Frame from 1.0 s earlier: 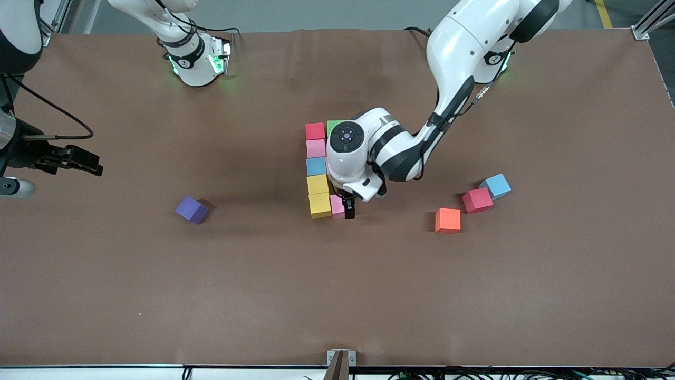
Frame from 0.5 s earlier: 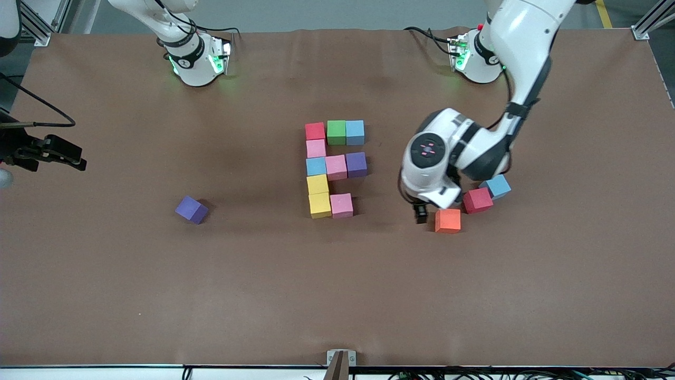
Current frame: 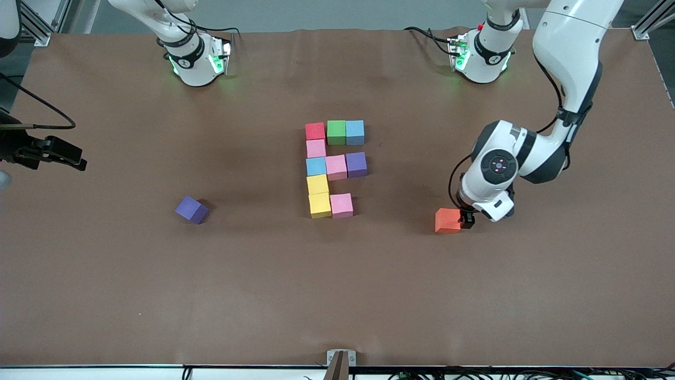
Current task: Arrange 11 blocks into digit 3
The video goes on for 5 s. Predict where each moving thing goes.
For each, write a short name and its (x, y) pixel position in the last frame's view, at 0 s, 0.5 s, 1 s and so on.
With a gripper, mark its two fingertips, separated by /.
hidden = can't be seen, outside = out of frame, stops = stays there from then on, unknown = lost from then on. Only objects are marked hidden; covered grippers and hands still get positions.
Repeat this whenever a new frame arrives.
orange block: (448, 221) (447, 221) (446, 221) (445, 221) (412, 215) (383, 210) (375, 207) (366, 205) (360, 204) stops
robot's left gripper: (461, 221)/(460, 193) (460, 227)/(460, 199) (453, 233)/(453, 205) (450, 231)/(450, 212) (425, 230)/(424, 212) (383, 217)/(381, 200) (370, 212)/(368, 196) (366, 210)/(364, 194) (363, 210)/(361, 194) (362, 214)/(360, 192) (365, 217)/(361, 190)
robot's right gripper: (39, 165)/(83, 166) (44, 157)/(87, 159) (40, 151)/(84, 153) (33, 137)/(77, 139) (24, 123)/(69, 125) (28, 110)/(73, 111) (28, 109)/(73, 110) (31, 109)/(76, 109) (32, 108)/(76, 109) (27, 112)/(72, 113) (28, 113)/(73, 114)

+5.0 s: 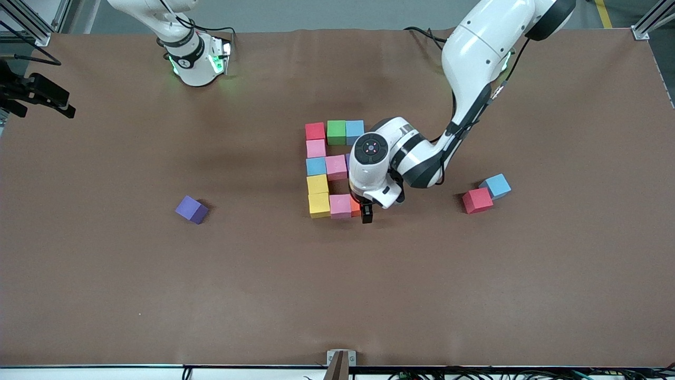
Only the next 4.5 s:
robot's left gripper: (365, 217)/(361, 191) (390, 219)/(392, 190) (440, 225)/(456, 199) (481, 224)/(512, 213) (536, 204)/(573, 201) (574, 173)/(615, 171) (594, 147)/(640, 144) (605, 133)/(652, 129) stops

